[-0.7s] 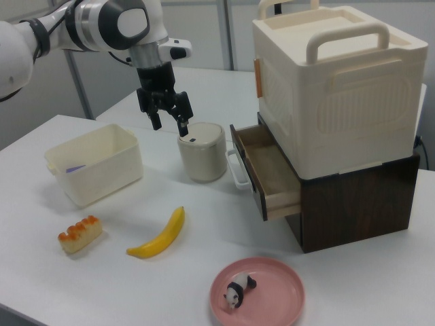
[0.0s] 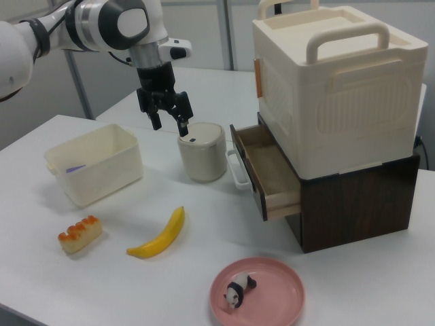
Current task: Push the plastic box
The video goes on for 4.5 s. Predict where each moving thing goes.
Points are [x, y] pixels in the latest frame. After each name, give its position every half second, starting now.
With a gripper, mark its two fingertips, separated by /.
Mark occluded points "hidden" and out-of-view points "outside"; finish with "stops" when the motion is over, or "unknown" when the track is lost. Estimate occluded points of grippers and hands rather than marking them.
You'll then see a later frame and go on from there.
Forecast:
gripper: [183, 135]/[159, 129] [183, 135]/[159, 129] [182, 135]/[157, 129] [181, 135]/[153, 131] [165, 141]/[131, 145] [147, 154]/[117, 165] [130, 165]/[102, 176] [118, 167]/[90, 178] [120, 157]/[93, 169] [137, 134]/[106, 140]

